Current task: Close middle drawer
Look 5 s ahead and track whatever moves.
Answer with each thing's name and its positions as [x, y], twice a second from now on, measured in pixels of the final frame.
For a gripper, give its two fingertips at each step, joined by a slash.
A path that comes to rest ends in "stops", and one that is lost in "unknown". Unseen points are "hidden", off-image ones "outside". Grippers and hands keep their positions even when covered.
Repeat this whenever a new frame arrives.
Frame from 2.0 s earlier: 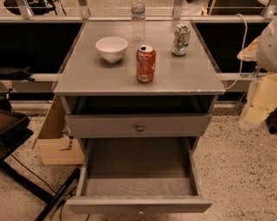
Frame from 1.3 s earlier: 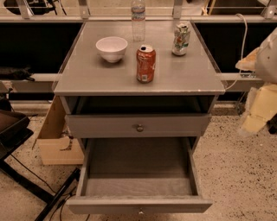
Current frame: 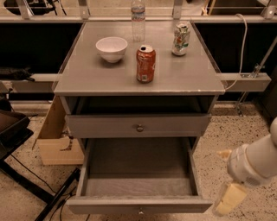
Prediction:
gray wooden drawer: [140, 174] [140, 174] [140, 174] [140, 174] [140, 174] [140, 174] [140, 174] [139, 174] [139, 174] [139, 172] [139, 169]
robot gripper: [218, 153]/[217, 213] [210, 167]/[209, 217] [203, 182]/[201, 219] [195, 200]/[196, 219] [187, 218]/[191, 219] [185, 219]/[186, 219] [177, 219]/[178, 219] [170, 219]/[171, 219] [168, 218]/[168, 219] [166, 216]/[167, 219] [166, 212]/[166, 215]

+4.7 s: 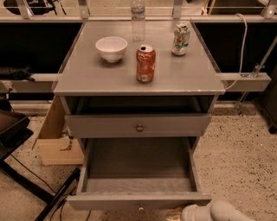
gray wooden drawer: [139, 171] [139, 167] [139, 163] [139, 160] [139, 157] [139, 153] [139, 149] [139, 142] [139, 136] stops
robot gripper: [166, 215]/[167, 219] [165, 211]/[166, 213] [163, 206]/[163, 209] [159, 202]/[160, 205] [156, 199]/[156, 201] [158, 189]/[158, 192] [160, 180]/[161, 183] [164, 171]/[165, 174] [168, 159]/[169, 161] stops

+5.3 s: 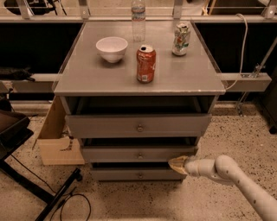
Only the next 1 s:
robot gripper: [168, 161]/[169, 164] [173, 171]/[174, 173] [178, 180]/[179, 182]

